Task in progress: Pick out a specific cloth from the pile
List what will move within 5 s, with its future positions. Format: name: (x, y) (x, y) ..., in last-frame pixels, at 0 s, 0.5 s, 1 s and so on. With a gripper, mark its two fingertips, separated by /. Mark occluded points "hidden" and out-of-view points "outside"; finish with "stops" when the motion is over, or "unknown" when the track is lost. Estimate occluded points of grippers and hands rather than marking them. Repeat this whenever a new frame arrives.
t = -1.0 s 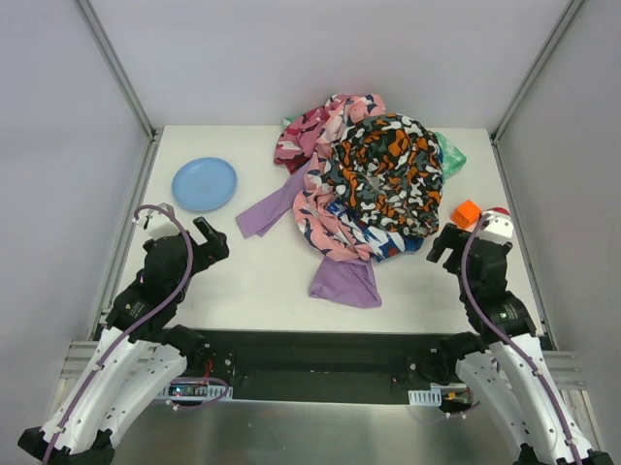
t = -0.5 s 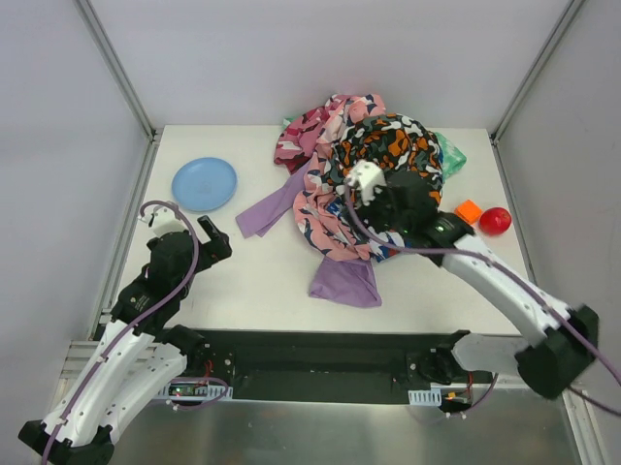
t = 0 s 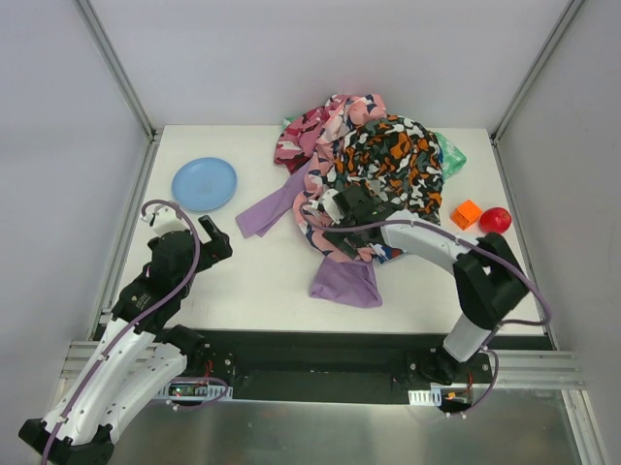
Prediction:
purple cloth: (325, 232) (327, 231) (334, 225) (339, 226) (343, 228) (351, 229) (333, 207) (268, 113) (210, 130) (242, 197) (251, 212)
pink and navy patterned cloth: (332, 182) (341, 168) (371, 134) (371, 123) (371, 124) (371, 123) (369, 126) (362, 135) (357, 143) (357, 155) (359, 154)
orange and black camouflage cloth: (388, 171) (396, 156) (416, 114) (432, 122) (431, 127) (432, 130) (433, 131) hidden hidden (427, 138) (428, 138)
blue, white and red patterned cloth: (378, 232) (380, 222) (383, 193) (382, 185) (382, 186) (382, 185) (381, 189) (378, 194) (376, 196) (377, 200) (377, 201)
green and white cloth: (432, 155) (423, 162) (391, 186) (387, 188) (388, 188) (389, 187) (389, 188) (386, 193) (384, 195) (381, 200) (381, 201)
magenta camouflage cloth: (309, 134) (309, 134) (309, 134) (309, 134) (309, 134) (310, 136) (313, 140) (321, 151) (314, 151) stops
left gripper: (203, 218)/(176, 232) (211, 214)/(185, 227) (243, 197)/(220, 208) (304, 177)/(285, 186) (362, 172)/(348, 177) (382, 161)/(373, 165) (345, 145)/(340, 147) (233, 42)/(226, 38) (191, 31)/(181, 25) (244, 143)/(237, 141) (238, 179)/(231, 175)
right gripper: (332, 240)/(352, 257) (347, 196)/(356, 205) (401, 110)/(406, 117) (404, 113)/(409, 121) (403, 122)/(409, 130) (403, 126)/(408, 133) (403, 129)/(409, 137) (407, 134)/(412, 140) (407, 136)/(413, 142) (398, 148)/(419, 152) (421, 155)/(443, 163)

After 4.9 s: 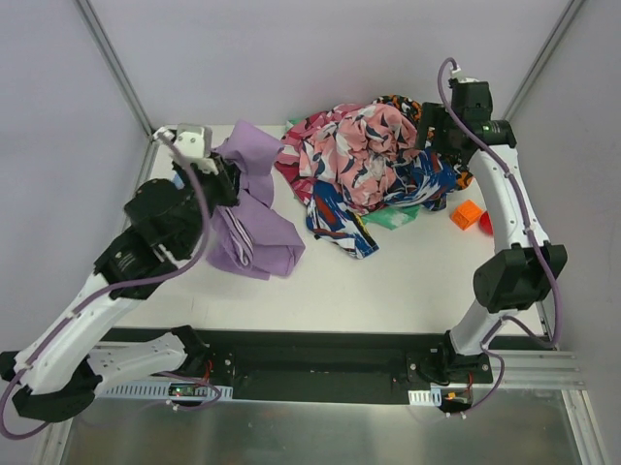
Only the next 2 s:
purple cloth: (250, 205) (254, 230) (270, 259) (274, 258) (277, 257)
left gripper: (238, 171)/(231, 168) (238, 203)/(231, 199) (266, 236)/(258, 241) (241, 221)/(226, 232) (214, 213)/(192, 228)
right gripper: (419, 147)/(441, 155) (425, 179)/(446, 188) (423, 217)/(444, 227) (428, 233)/(449, 244) (432, 246)/(452, 258)

